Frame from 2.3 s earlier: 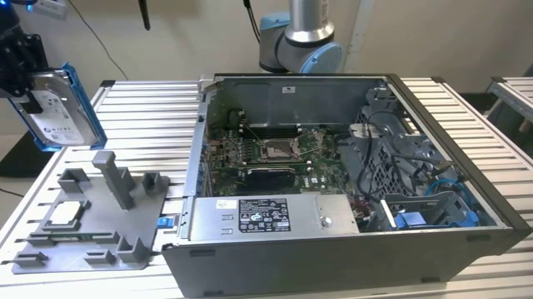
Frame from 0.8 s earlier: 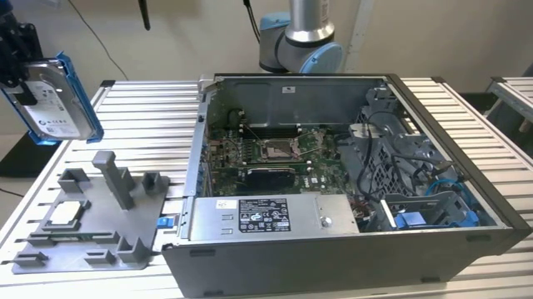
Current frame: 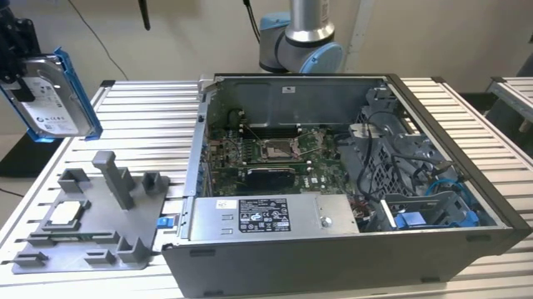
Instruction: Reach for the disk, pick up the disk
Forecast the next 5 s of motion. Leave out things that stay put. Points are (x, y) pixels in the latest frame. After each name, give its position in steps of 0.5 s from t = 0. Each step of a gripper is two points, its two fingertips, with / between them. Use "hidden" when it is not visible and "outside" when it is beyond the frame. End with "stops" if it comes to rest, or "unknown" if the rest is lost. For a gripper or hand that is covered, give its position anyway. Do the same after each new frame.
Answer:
hard disk in blue caddy: (48, 98) (47, 96) (46, 94) (45, 93) (44, 91) (42, 89) (41, 88) (40, 85) (38, 83) stops
gripper: (32, 97)/(32, 97) (31, 95)/(31, 95) (30, 93)/(30, 93) (28, 91)/(28, 91) (27, 90)/(27, 90) (26, 88)/(26, 88) (25, 86)/(25, 86) (24, 85)/(24, 85) (23, 83)/(23, 83) (20, 79)/(20, 79) (19, 78)/(19, 78)

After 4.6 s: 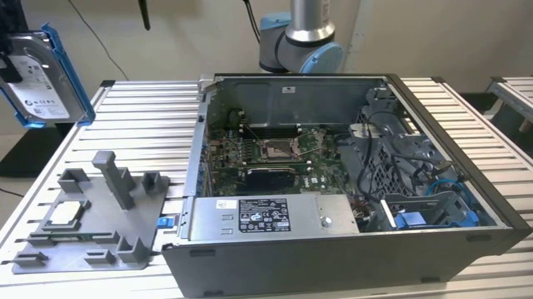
hard disk in blue caddy: (37, 80) (36, 79) (33, 74) (28, 65) (26, 61) (24, 58) (23, 55) (21, 53) (20, 52) (19, 50) (17, 45)
gripper: (20, 78)/(20, 78) (19, 78)/(19, 78) (15, 71)/(15, 71) (10, 63)/(10, 63) (7, 59)/(7, 59) (5, 56)/(5, 56) (3, 53)/(3, 53) (1, 51)/(1, 51) (1, 50)/(1, 50) outside outside

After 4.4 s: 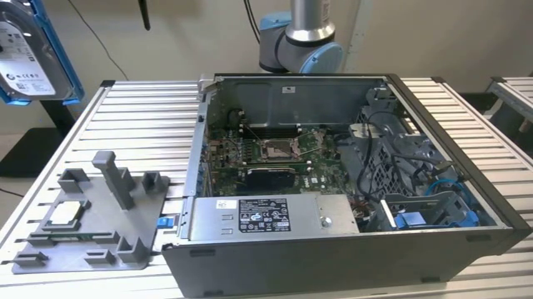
hard disk in blue caddy: (20, 51) (17, 46) (15, 41) (12, 36) (14, 32) (27, 32) (41, 32) (54, 32) (63, 32) (72, 32) (84, 31)
gripper: (0, 49)/(0, 49) outside outside outside outside (7, 29)/(7, 29) (22, 29)/(22, 29) (36, 29)/(36, 29) (45, 29)/(45, 29) (56, 29)/(56, 29) (66, 29)/(66, 29)

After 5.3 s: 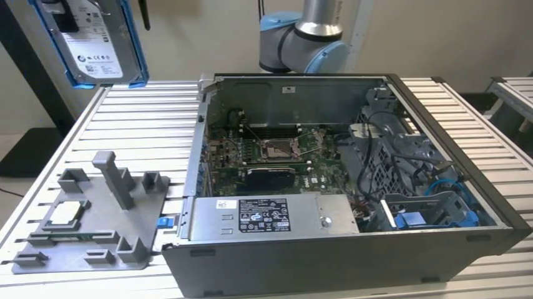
hard disk in blue caddy: (90, 31) (102, 31) (115, 31) (127, 31) (139, 31) (152, 31) (166, 31) (180, 33) (194, 37) (212, 42) (226, 45)
gripper: (74, 29)/(74, 29) (87, 29)/(87, 29) (101, 29)/(101, 29) (114, 29)/(114, 29) (127, 29)/(127, 29) (138, 29)/(138, 29) (152, 29)/(152, 29) (166, 33)/(166, 33) (182, 39)/(182, 39) (198, 44)/(198, 44) (212, 47)/(212, 47)

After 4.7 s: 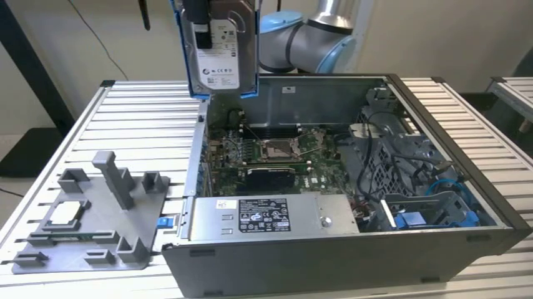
hard disk in blue caddy: (219, 44) (231, 46) (242, 47) (254, 49) (265, 50) (277, 52) (290, 54) (304, 56) (311, 55) (314, 53) (318, 50)
gripper: (203, 45)/(203, 45) (218, 48)/(218, 48) (227, 51)/(227, 51) (235, 51)/(235, 51) (247, 51)/(247, 51) (261, 53)/(261, 53) (275, 55)/(275, 55) (288, 57)/(288, 57) (298, 57)/(298, 57) (300, 55)/(300, 55) (301, 49)/(301, 49)

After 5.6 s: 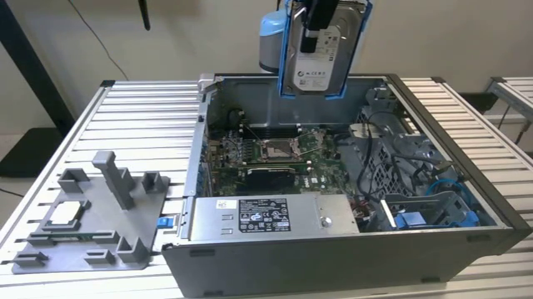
hard disk in blue caddy: (321, 47) (324, 50) (326, 53) (328, 55) (331, 58) (334, 64) (338, 69) (341, 75) (345, 80) (349, 87) (353, 93)
gripper: (303, 49)/(303, 49) (304, 50)/(304, 50) (305, 50)/(305, 50) (309, 53)/(309, 53) (312, 58)/(312, 58) (314, 63)/(314, 63) (317, 68)/(317, 68) (319, 74)/(319, 74) (322, 80)/(322, 80) (325, 87)/(325, 87) (328, 94)/(328, 94)

